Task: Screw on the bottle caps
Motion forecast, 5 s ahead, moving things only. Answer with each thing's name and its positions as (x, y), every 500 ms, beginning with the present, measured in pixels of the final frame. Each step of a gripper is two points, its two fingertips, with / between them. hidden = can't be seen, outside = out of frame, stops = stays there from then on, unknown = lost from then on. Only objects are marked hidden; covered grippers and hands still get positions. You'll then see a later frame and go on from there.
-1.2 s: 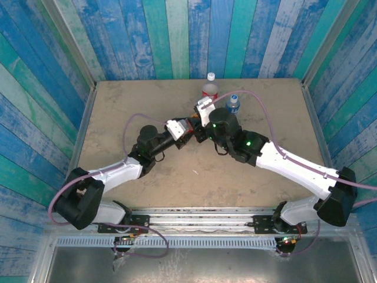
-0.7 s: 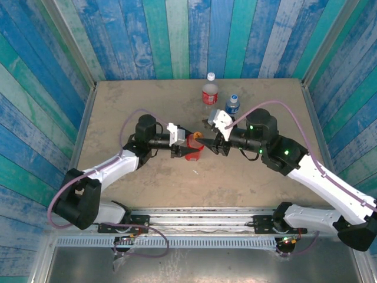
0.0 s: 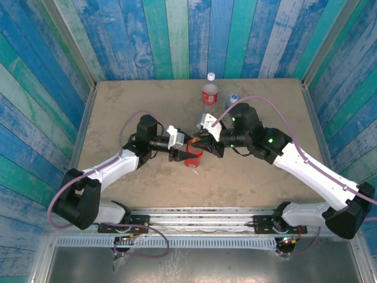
red bottle with orange cap: (194, 153) (191, 132) (190, 132) (192, 137) (193, 137) (194, 132) (190, 121) stops
robot's left gripper: (200, 144)/(198, 156) (193, 121)/(199, 131) (190, 117)/(197, 126) (195, 128)/(199, 139) (196, 128)/(199, 140) (183, 127)/(194, 145) (162, 138)/(178, 150) (162, 141)/(177, 153) (161, 141)/(177, 151) (134, 122)/(154, 127) (121, 130)/(140, 130)
robot's right gripper: (193, 144)/(194, 138) (191, 119)/(196, 115) (193, 121)/(202, 115) (196, 133)/(206, 119) (191, 131)/(196, 125) (198, 121)/(204, 117) (186, 109)/(191, 106) (185, 112)/(192, 106) (186, 111)/(198, 101) (231, 121)/(251, 113) (254, 129)/(274, 126)

